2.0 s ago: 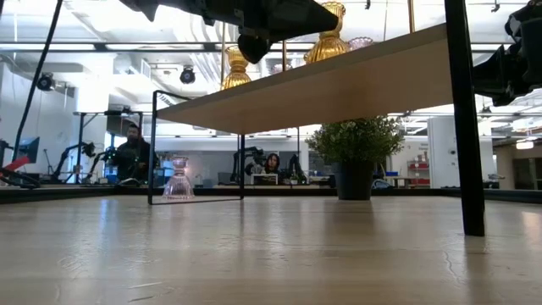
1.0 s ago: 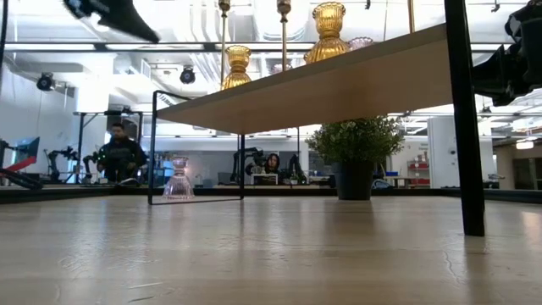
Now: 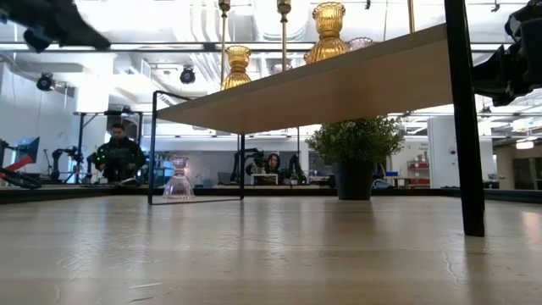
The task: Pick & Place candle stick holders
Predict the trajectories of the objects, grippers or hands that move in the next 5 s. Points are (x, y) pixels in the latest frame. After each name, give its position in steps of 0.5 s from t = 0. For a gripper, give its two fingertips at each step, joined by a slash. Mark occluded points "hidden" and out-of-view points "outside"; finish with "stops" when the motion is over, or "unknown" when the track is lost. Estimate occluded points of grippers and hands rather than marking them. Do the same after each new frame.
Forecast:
robot's left gripper: (112, 46)/(112, 46) outside outside (169, 30)/(169, 30) (167, 97)/(167, 97) (154, 150)/(154, 150) (157, 152)/(157, 152) (156, 151)/(161, 150) (165, 159)/(174, 158) (178, 174)/(189, 173) (186, 175)/(193, 175)

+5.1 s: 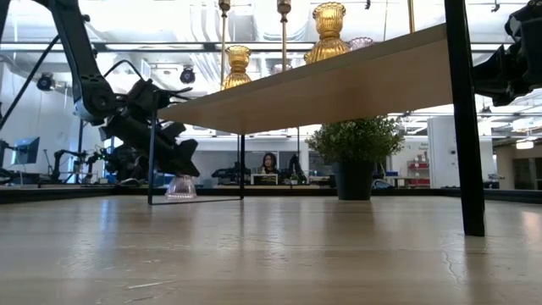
pink ribbed glass candle holder: (181, 178) (173, 174) (160, 138) (145, 102) (132, 43) (119, 3) hidden (176, 8) (201, 23) (226, 37) (242, 47)
robot's left gripper: (187, 174)/(193, 174) (181, 169)/(187, 168) (168, 134)/(174, 133) (153, 102)/(159, 98) (144, 45)/(147, 39) outside outside outside (244, 18)/(244, 4) (256, 33)/(258, 21) (264, 45)/(266, 35)

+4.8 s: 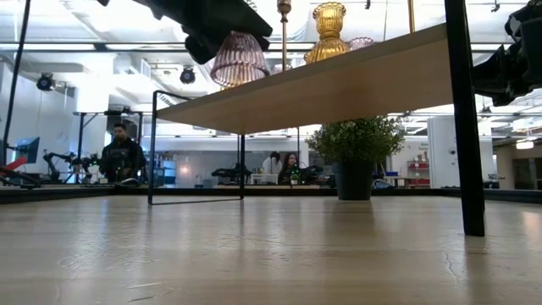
pink ribbed glass candle holder: (240, 46) (245, 49) (248, 52) (250, 52) stops
robot's left gripper: (263, 40)/(265, 29) (263, 48)/(266, 39) (269, 54)/(273, 46) (270, 54)/(274, 45) (271, 53)/(275, 44) (271, 53)/(275, 44) (277, 56)/(281, 47) (276, 56)/(280, 47) (274, 62)/(280, 48) (274, 62)/(282, 46) (274, 60)/(283, 42)

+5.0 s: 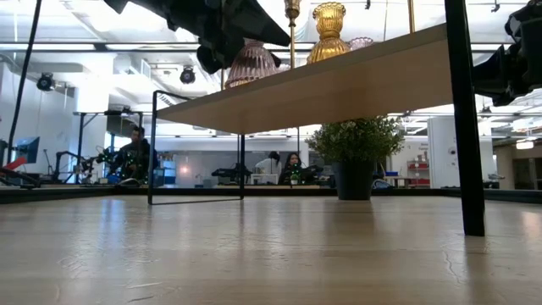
robot's left gripper: (274, 60)/(283, 42) (273, 59)/(281, 41) (269, 61)/(277, 44) (258, 49)/(264, 29) (246, 56)/(250, 38) (221, 53)/(223, 34) (195, 65)/(188, 57) (206, 55)/(206, 54) (219, 42)/(218, 42) (228, 52)/(228, 52) (225, 58)/(225, 58)

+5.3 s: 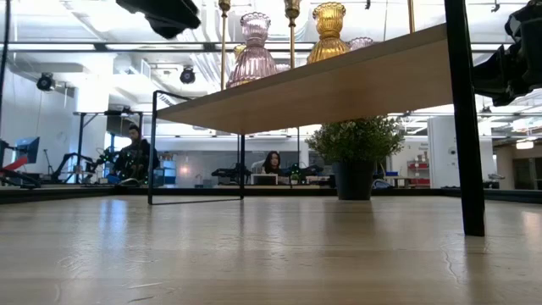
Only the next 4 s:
robot's left gripper: (196, 27)/(196, 27) (148, 5)/(148, 5) (129, 40)/(129, 40) (128, 89)/(128, 89) (129, 99)/(128, 99) stops

